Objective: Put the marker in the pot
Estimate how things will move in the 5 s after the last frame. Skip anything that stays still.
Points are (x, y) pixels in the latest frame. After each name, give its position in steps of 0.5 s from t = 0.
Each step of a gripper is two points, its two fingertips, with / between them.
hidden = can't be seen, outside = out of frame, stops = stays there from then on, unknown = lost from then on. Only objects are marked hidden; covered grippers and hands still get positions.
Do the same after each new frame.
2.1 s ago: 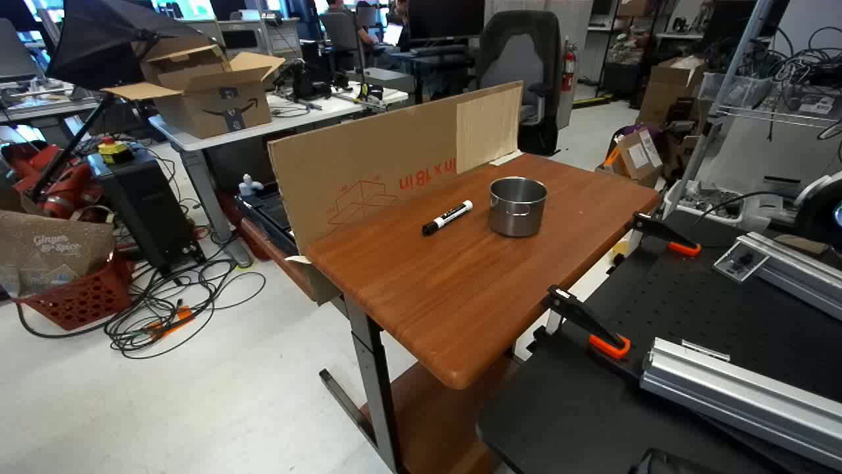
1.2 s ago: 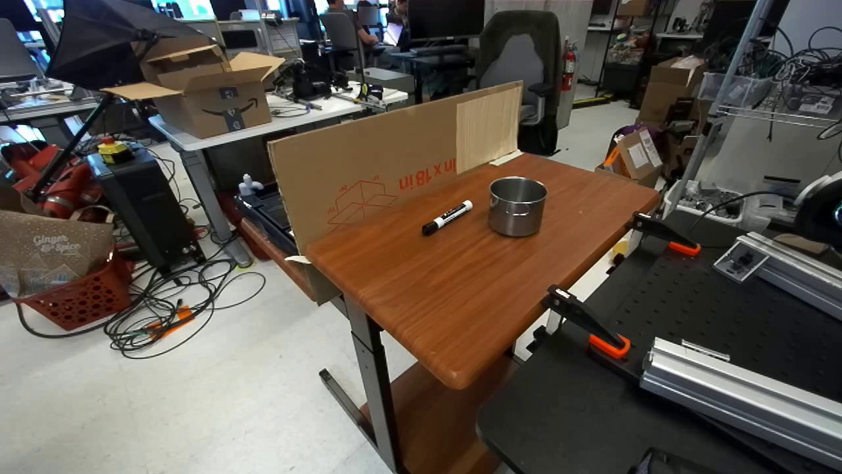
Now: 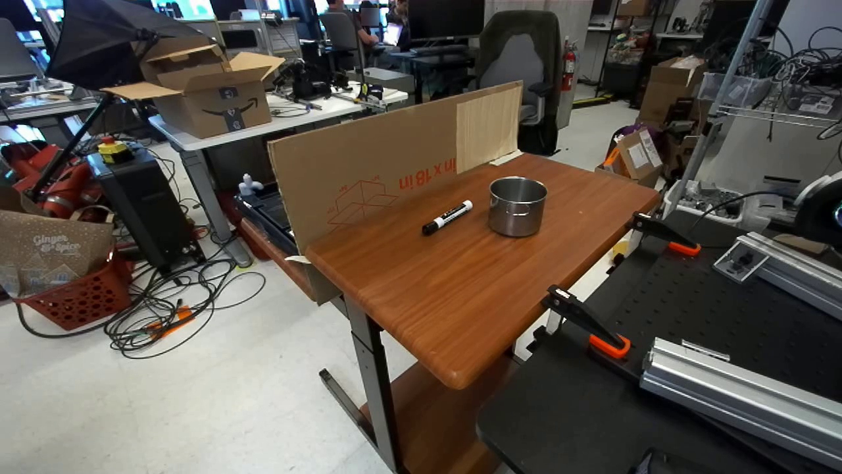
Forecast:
gripper: outside outside outside/(449, 26) (343, 75)/(396, 111) (323, 135)/(382, 176) (308, 168)/(370, 211) (330, 141)/(392, 179) (364, 160)/(429, 187) (404, 164)/(461, 184) (422, 170)/(469, 188) (430, 181)/(474, 198)

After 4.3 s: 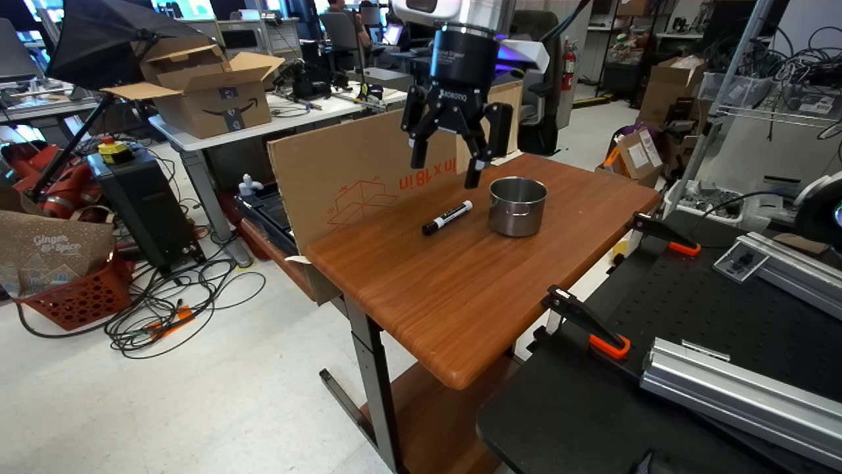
black and white marker: (447, 217) (447, 217) (447, 217) (447, 217) (447, 217) (447, 217) (444, 218) (426, 223) (403, 210) (380, 196) (379, 188)
gripper: (420, 169)/(471, 187) (426, 176)/(470, 193) (434, 184)/(475, 201) (417, 184)/(456, 202) (411, 213)/(450, 229) (419, 224)/(446, 236) (424, 230)/(432, 233) (403, 237)/(412, 241) (359, 204)/(370, 208) (334, 203)/(347, 209) (355, 188)/(367, 196)

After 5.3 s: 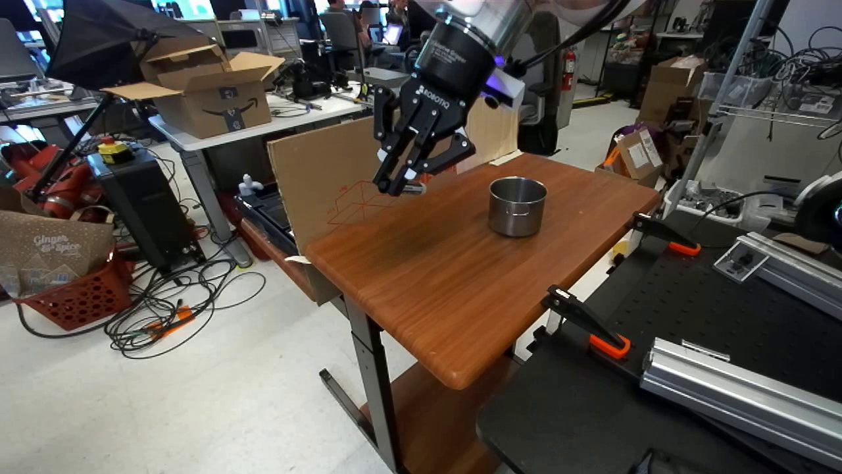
black and white marker: (401, 188) (430, 183) (458, 178) (479, 173) (492, 176) (500, 178) (506, 179) (506, 184) (506, 192) (512, 202) (513, 205)
gripper: (381, 186)/(393, 194) (411, 172)/(423, 180) (443, 172)/(455, 180) (464, 165)/(475, 173) (477, 165)/(487, 173) (489, 170)/(498, 178) (493, 170)/(501, 178) (489, 173)/(498, 181) (490, 184)/(498, 191) (481, 179)/(498, 194) (475, 164)/(512, 195)

